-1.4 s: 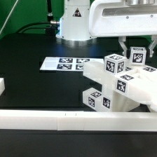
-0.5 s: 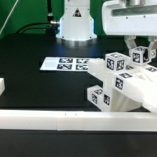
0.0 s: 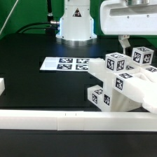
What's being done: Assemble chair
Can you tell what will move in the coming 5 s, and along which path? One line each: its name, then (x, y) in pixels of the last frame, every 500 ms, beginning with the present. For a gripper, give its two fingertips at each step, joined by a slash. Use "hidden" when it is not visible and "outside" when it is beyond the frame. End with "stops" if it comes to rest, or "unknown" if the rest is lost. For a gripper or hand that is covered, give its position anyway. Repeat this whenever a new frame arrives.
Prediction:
white cube nut with markers: (143, 56) (143, 56) (143, 56) (143, 56) (144, 56) (144, 56) (145, 56) stops
white chair assembly: (127, 85) (127, 85) (127, 85) (127, 85) (127, 84) (129, 84) (130, 82) (131, 81) stops
gripper: (131, 56)/(156, 57) (127, 56)/outside (131, 53)/outside (137, 54)/(148, 53) (137, 53)/(150, 53) (139, 53)/(153, 54) (141, 53)/(152, 53) (137, 52)/outside (131, 54)/outside (139, 53)/outside (133, 55)/outside

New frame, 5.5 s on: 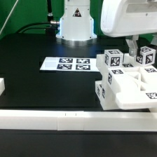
white cube nut with markers: (145, 56) (144, 56) (146, 57) (147, 57) (147, 57) (147, 57) (147, 57) (148, 57) (149, 57) (147, 57) (146, 57)
white chair assembly: (130, 81) (129, 81) (132, 81) (133, 80) stops
gripper: (137, 56)/(150, 53) (138, 55)/(149, 54) (140, 55)/(154, 55) (141, 54)/(154, 56) (143, 54)/(153, 56) (136, 54)/outside (135, 57)/outside (136, 57)/outside (143, 57)/(155, 56) stops

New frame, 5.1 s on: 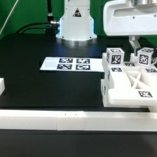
white chair assembly: (133, 79) (133, 79) (132, 79) (132, 79) (132, 79) (132, 79) (129, 79) (131, 80) stops
gripper: (142, 56)/(155, 57) (145, 56)/(153, 57) (138, 55)/outside (132, 57)/outside (133, 56)/outside (140, 57)/(156, 55) (137, 57)/(151, 56) (140, 57)/(154, 57) (142, 56)/(154, 57) (144, 56)/(153, 58) (135, 57)/outside

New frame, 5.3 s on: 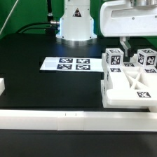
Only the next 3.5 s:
white cube nut with markers: (147, 58) (147, 58) (148, 58) (149, 58) (146, 57) (141, 57) (138, 57) (137, 56)
white chair assembly: (132, 80) (132, 80) (132, 80) (133, 80) (128, 78) (118, 76) (116, 76) (119, 77)
gripper: (133, 57)/outside (135, 56)/outside (138, 57)/outside (142, 57)/(155, 56) (140, 56)/(154, 56) (135, 55)/(148, 57) (128, 53)/(153, 56) (126, 45)/(156, 47)

